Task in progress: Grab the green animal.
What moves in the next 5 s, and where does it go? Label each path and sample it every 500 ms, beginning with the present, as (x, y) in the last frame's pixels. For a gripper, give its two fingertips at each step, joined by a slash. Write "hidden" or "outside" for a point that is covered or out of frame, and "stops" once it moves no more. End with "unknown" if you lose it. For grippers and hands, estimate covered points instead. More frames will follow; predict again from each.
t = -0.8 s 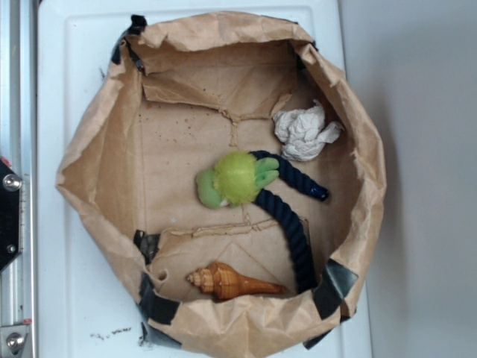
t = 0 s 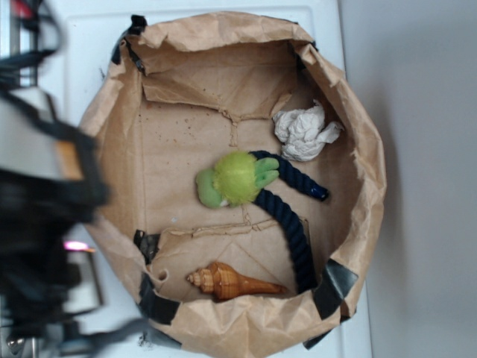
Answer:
black robot gripper: (75, 306)/(71, 220) (250, 237)/(252, 148) (262, 212)/(270, 125) (256, 211)/(263, 128) (230, 204)/(230, 140) (232, 207)/(231, 148) (211, 230)/(216, 155) (221, 225)/(224, 155) (231, 221)/(232, 154) (237, 206)/(238, 163) (237, 204)/(238, 168)

